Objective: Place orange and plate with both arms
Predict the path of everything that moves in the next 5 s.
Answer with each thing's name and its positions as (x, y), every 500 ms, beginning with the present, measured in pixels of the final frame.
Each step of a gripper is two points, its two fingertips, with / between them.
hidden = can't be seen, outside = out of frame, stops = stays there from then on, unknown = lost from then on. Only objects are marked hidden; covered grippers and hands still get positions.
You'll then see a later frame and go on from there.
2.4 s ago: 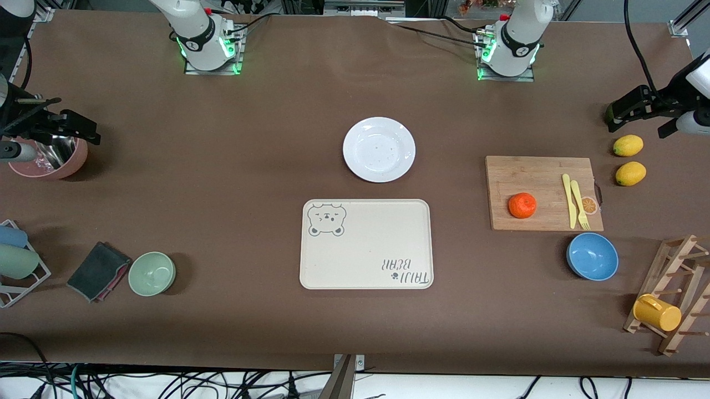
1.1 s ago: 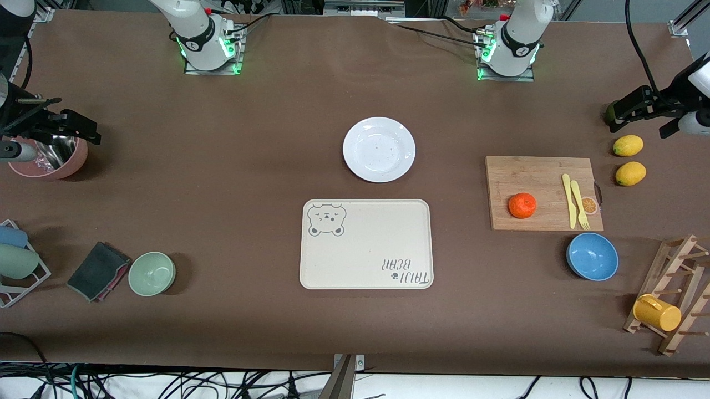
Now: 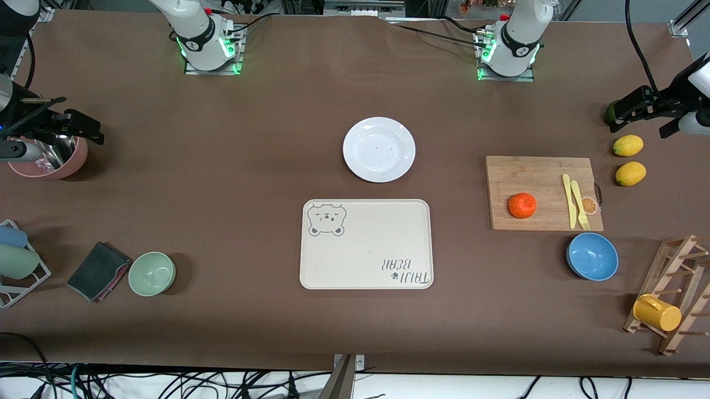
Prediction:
robot's left gripper: (613, 128)/(659, 133) (613, 128)/(659, 133) (609, 119)/(653, 124) (609, 117)/(653, 118) (611, 118)/(655, 118) (612, 128)/(655, 127) (584, 155)/(622, 154) (547, 183)/(581, 183) (526, 198)/(557, 197) (515, 206)/(545, 206) (512, 209)/(540, 208)

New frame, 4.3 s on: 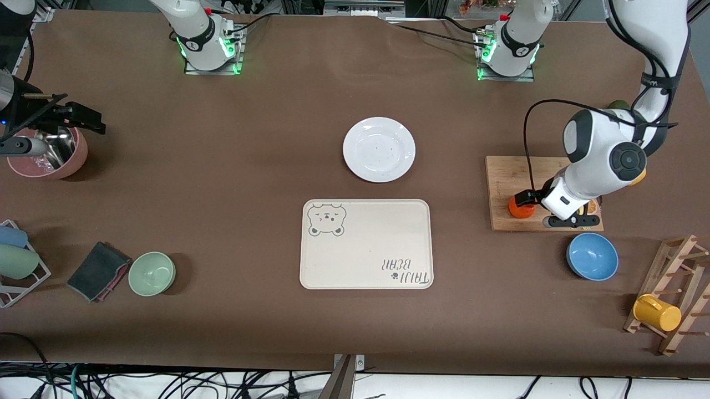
orange: (522, 205) (522, 205) (524, 205) (529, 203) (501, 195) (437, 171) (384, 148) (378, 143) stops
robot's left gripper: (519, 203)/(548, 203) (512, 208)/(541, 207) (514, 209)/(536, 207) (517, 208)/(539, 207) (492, 198)/(514, 198) (415, 168)/(436, 166) (370, 149)/(390, 147) (368, 146)/(387, 143) (369, 150)/(395, 146) (403, 169)/(430, 160) (463, 181)/(491, 172)

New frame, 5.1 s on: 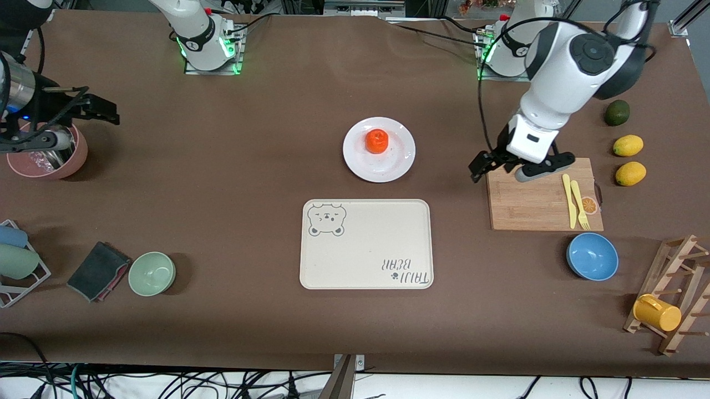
orange: (377, 141) (377, 141) (377, 141) (377, 141) (377, 141) (377, 141) (377, 141) (378, 142) (378, 143) (379, 145) (385, 155)
white plate: (379, 150) (379, 150) (379, 150) (379, 150) (379, 150) (379, 150) (379, 150) (380, 151) (381, 152) (381, 154) (386, 164)
robot's left gripper: (473, 179)/(503, 170) (579, 151)/(619, 146) (619, 123)/(662, 115) (627, 124)/(669, 116) stops
robot's right gripper: (72, 123)/(116, 121) (142, 113)/(178, 105) (211, 144)/(237, 137) (280, 163)/(302, 155) (322, 166)/(343, 157) (332, 165)/(350, 156) (341, 159)/(359, 151) (342, 157)/(361, 149) (352, 154)/(356, 152) (354, 155)/(355, 154) (358, 164)/(360, 163)

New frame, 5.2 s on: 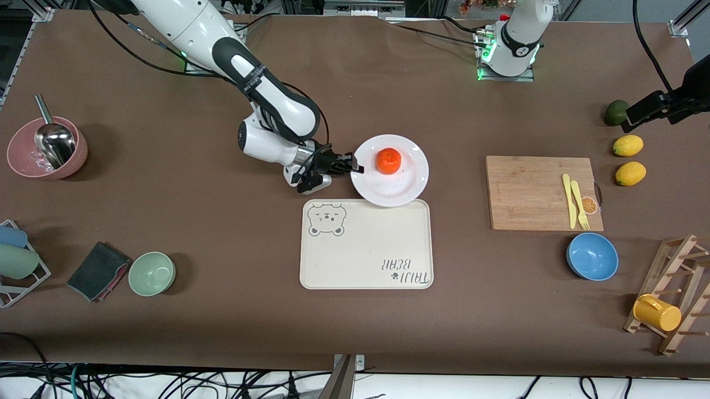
orange: (388, 161) (374, 205) (369, 228) (381, 221) stops
white plate: (389, 171) (373, 215) (367, 239) (380, 231) stops
robot's left gripper: (625, 127)/(668, 120) (624, 127)/(667, 120) (619, 127)/(662, 120) (615, 127)/(658, 121) (614, 127)/(658, 121) (614, 127)/(657, 121) (614, 127)/(657, 121) (614, 127)/(657, 121) (604, 126)/(649, 121) stops
robot's right gripper: (361, 171)/(362, 170) (346, 211)/(347, 211) (337, 234)/(339, 234) (353, 224)/(355, 223) (346, 228)/(354, 226) (323, 240)/(341, 231) (274, 237)/(293, 221) (169, 206)/(201, 184) (116, 156)/(157, 148) (68, 138)/(110, 136) (64, 137)/(107, 135)

